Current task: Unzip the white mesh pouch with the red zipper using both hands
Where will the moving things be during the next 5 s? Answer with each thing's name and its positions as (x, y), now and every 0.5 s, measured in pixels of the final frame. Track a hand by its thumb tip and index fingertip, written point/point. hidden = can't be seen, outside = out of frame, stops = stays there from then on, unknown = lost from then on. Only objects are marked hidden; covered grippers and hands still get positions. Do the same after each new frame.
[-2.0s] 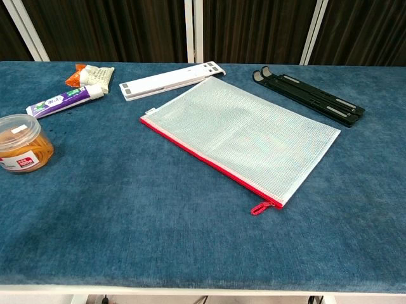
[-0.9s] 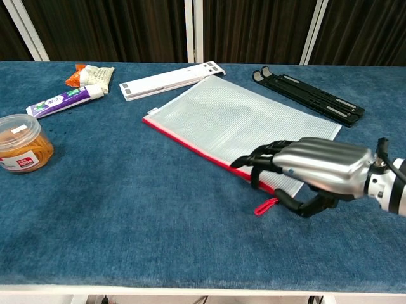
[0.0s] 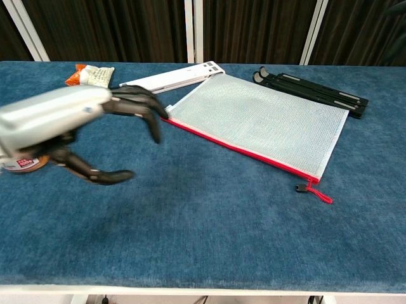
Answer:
white mesh pouch with red zipper: (260, 124) (260, 124) (260, 124) (260, 124) (258, 125) (254, 120) (250, 110) (236, 103) (233, 98) (235, 95) (236, 93)
left robot hand: (132, 174)/(157, 141) (239, 186)/(263, 166) (287, 195)/(312, 178) (303, 199)/(321, 186) (301, 198)/(310, 192) (291, 181)/(297, 175) (275, 140)/(282, 133) (241, 95)/(248, 90) (232, 67)/(240, 59) (233, 54)/(240, 44) (234, 46)/(242, 36)
right robot hand: outside outside outside outside outside outside outside (386, 96)/(368, 63) (315, 83)/(307, 63) (274, 79)/(273, 66) (263, 82)/(263, 68)

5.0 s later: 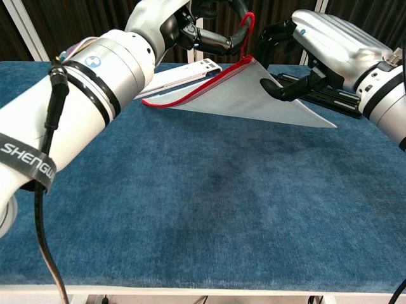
white mesh pouch with red zipper: (236, 93) (237, 91) (243, 82) (251, 69) (253, 58) (254, 47) (257, 36) (257, 29) (258, 23) (264, 26) (267, 28)
left robot hand: (234, 46)/(242, 36) (231, 36)/(239, 25) (219, 36)/(226, 26) (207, 27)/(213, 19) (207, 29)/(213, 22) (208, 33)/(214, 25) (210, 35)/(214, 29) (214, 32)/(217, 26) (220, 22)/(222, 16) (223, 25)/(225, 19) (218, 33)/(220, 26)
right robot hand: (263, 82)/(263, 68) (252, 77)/(256, 62) (253, 60)/(259, 46) (255, 38)/(262, 26) (253, 24)/(262, 13) (253, 11)/(262, 3) (259, 1)/(267, 0) (265, 0)/(273, 0) outside outside outside

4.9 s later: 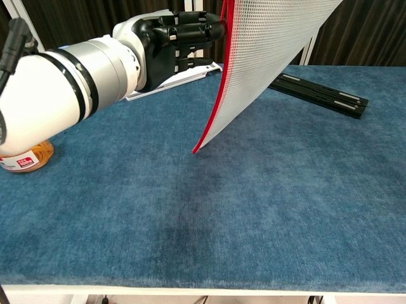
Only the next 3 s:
white mesh pouch with red zipper: (265, 27) (275, 31) (279, 33) (270, 42) (264, 43) (253, 115) (255, 150)
left robot hand: (222, 29)/(224, 23) (195, 51)/(197, 43) (148, 85)/(154, 75) (114, 110)/(119, 99) (96, 120)/(100, 110) (86, 93)/(89, 63) outside
right robot hand: outside outside outside outside outside (294, 118)/(265, 84) (341, 146)/(305, 97)

